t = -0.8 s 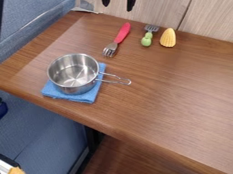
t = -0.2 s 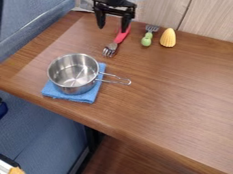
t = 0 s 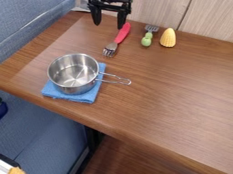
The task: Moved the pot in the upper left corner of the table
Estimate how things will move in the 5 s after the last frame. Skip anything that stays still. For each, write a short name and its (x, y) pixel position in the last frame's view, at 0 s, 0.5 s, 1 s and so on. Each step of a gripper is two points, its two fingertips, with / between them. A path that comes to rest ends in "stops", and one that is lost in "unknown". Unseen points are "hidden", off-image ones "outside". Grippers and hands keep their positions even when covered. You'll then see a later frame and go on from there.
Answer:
small steel pot with wire handle: (75, 74) (75, 74) (75, 74) (75, 74) (75, 74) (78, 74) (79, 72) (73, 52) (76, 34) (82, 25) (90, 24)
black robot gripper: (97, 25)/(120, 29) (76, 33)/(99, 37) (59, 43)/(82, 48) (50, 59)/(69, 63) (49, 72)/(61, 76) (51, 73)/(59, 77) (52, 73)/(57, 77) (47, 52)/(53, 55) (53, 36)/(58, 36) (62, 29)/(66, 27) (70, 28)/(74, 27)

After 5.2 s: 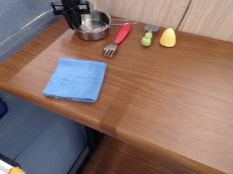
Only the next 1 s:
black robot gripper: (72, 29)/(77, 28) (70, 31)/(79, 29) (66, 32)/(83, 31)

